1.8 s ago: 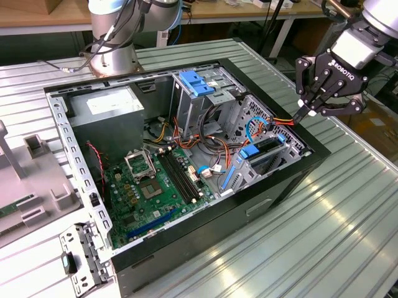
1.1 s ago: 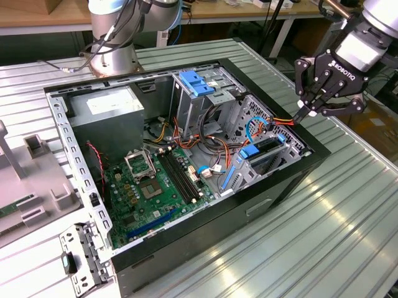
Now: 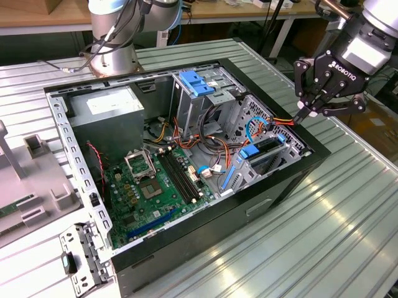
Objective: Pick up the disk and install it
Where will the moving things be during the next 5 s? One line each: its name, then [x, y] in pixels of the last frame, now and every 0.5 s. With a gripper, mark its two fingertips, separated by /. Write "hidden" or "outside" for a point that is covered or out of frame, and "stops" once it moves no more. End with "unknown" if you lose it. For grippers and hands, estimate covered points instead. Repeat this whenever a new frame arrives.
gripper: [299, 118]/[299, 118] [299, 118]/[299, 119] [299, 119]/[299, 119] [299, 119]/[299, 119] [299, 120]/[299, 120] [299, 120]/[299, 121] [299, 121]/[299, 121] [297, 121]/[301, 122] [291, 118]/[307, 124] stops

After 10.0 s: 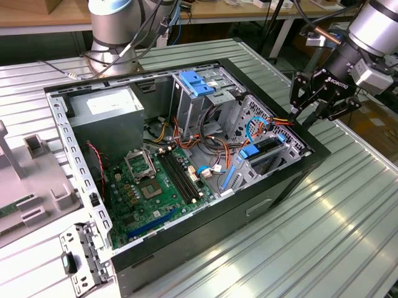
multicolored SATA power cable: [272, 124] [272, 124] [273, 125] [274, 125] [274, 125] [274, 124] [273, 123] [273, 122] [272, 122] [267, 123] [262, 125]
gripper: [292, 119]/[306, 125] [291, 119]/[305, 125] [294, 121]/[301, 124] [295, 121]/[299, 123] [295, 120]/[298, 122] [294, 119]/[298, 120] [295, 117]/[298, 119] [295, 117]/[298, 119] [294, 118]/[297, 119] [289, 120]/[292, 121] [283, 122]/[287, 124]

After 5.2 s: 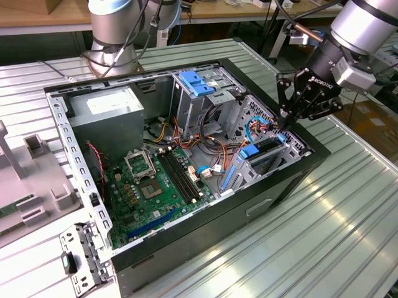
multicolored SATA power cable: [260, 126] [254, 129] [251, 130] [249, 132] stops
gripper: [281, 124]/[284, 125] [275, 126]/[279, 128] [270, 128]/[274, 130] [267, 130]/[271, 132] stops

